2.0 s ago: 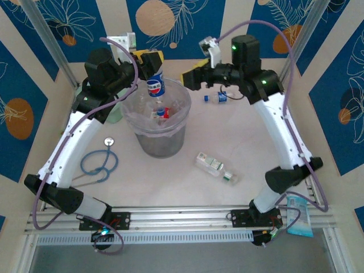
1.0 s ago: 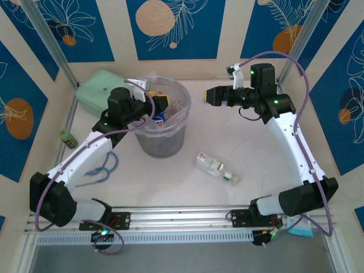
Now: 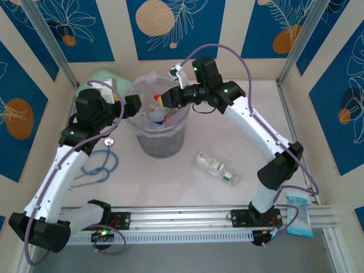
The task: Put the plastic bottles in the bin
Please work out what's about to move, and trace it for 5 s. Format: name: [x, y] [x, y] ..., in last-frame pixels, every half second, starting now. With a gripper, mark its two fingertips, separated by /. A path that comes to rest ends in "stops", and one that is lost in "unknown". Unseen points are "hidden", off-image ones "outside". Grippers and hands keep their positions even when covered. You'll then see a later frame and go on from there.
clear bottle with green and white label: [216, 168] [216, 168] [216, 168] [216, 168] [216, 168] [216, 168] [219, 163] [224, 129] [209, 119] [191, 113] [173, 108]
cola bottle with red cap: [162, 111] [159, 113] [155, 115] stops
robot's left gripper: [118, 98]/[137, 97] [117, 111]/[133, 105] [117, 109]/[133, 104] [117, 109]/[133, 104] [119, 107]/[136, 103] [119, 108]/[136, 104] [113, 104]/[131, 100] [115, 103]/[133, 99] [117, 100]/[134, 97] [119, 85]/[134, 83] [142, 78]/[153, 78]
robot's right gripper: [159, 101]/[163, 99] [151, 120]/[154, 118] [147, 115]/[154, 110] [187, 100]/[200, 90] [205, 143]/[222, 137] [196, 162]/[212, 155] [204, 151]/[214, 149] [219, 114]/[227, 115] [206, 82]/[213, 76] [166, 91]/[170, 83] [159, 106]/[162, 99]

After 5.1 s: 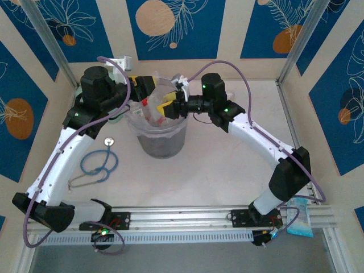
clear bottle with green and white label: [171, 107] [170, 107] [171, 107] [172, 107] [171, 107] [172, 109] [170, 114] stops
cola bottle with red cap: [156, 115] [156, 115] [156, 115] [156, 115] [156, 115] [157, 113] [159, 112] [161, 110] stops
robot's left gripper: [145, 78]/[155, 79] [157, 85]/[162, 85] [164, 96]/[167, 96] [165, 108]/[167, 109] [127, 113]/[132, 112] [131, 117]/[135, 116] stops
robot's right gripper: [159, 108]/[162, 101] [162, 112]/[168, 104] [184, 98]/[194, 88] [196, 90]/[206, 87] [169, 80]/[174, 78] [163, 98]/[164, 97] [156, 118]/[156, 118] [152, 106]/[157, 104] [192, 71]/[208, 75] [223, 86]/[234, 101] [223, 88]/[231, 103]

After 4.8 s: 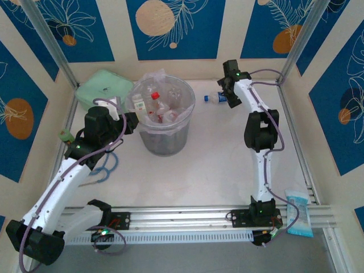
clear bottle with green and white label: [169, 116] [170, 116] [171, 115] [171, 115] [171, 116] [172, 116] [172, 116] [172, 116] [175, 114] [186, 111] [189, 111]
small bottle with blue cap: [220, 97] [220, 99] [223, 100] [228, 90] [220, 79] [186, 94] [176, 102] [180, 104] [186, 105] [198, 102] [201, 102]
cola bottle with red cap: [162, 109] [162, 108] [163, 107] [163, 107] [163, 108] [163, 109] [164, 110] [165, 109] [169, 109] [181, 105] [184, 105]
gray bin with plastic liner: [161, 115] [162, 114] [163, 114] [163, 114] [163, 114] [163, 114] [164, 113] [166, 113] [170, 111] [182, 109] [184, 109]
robot's left gripper: [131, 116]/[136, 115] [133, 115]/[138, 114] [133, 115]/[138, 114] [133, 115]/[138, 114] [133, 115]/[138, 115] [133, 116]/[138, 115] [135, 115]/[140, 114] [135, 115]/[140, 114] [140, 112]/[145, 111] [153, 107]/[158, 107] [144, 111]/[162, 112]
robot's right gripper: [224, 87]/[233, 103] [221, 93]/[228, 107] [225, 97]/[229, 103] [240, 87]/[246, 92] [205, 70]/[212, 70] [161, 94]/[167, 90] [171, 103]/[178, 96] [164, 109]/[179, 99] [181, 86]/[199, 78] [217, 90]/[235, 91] [229, 106]/[248, 111]

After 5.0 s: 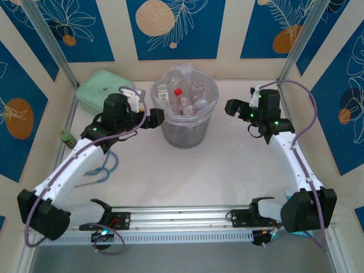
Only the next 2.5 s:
robot's left gripper: [145, 111]/[163, 112] [100, 131]/[122, 129] [100, 141]/[121, 140] [106, 130]/[126, 131] stops
robot's right gripper: [229, 105]/[248, 110] [230, 132]/[249, 135] [229, 130]/[248, 132] [234, 129]/[252, 130] [233, 126]/[252, 127] [233, 126]/[252, 127]

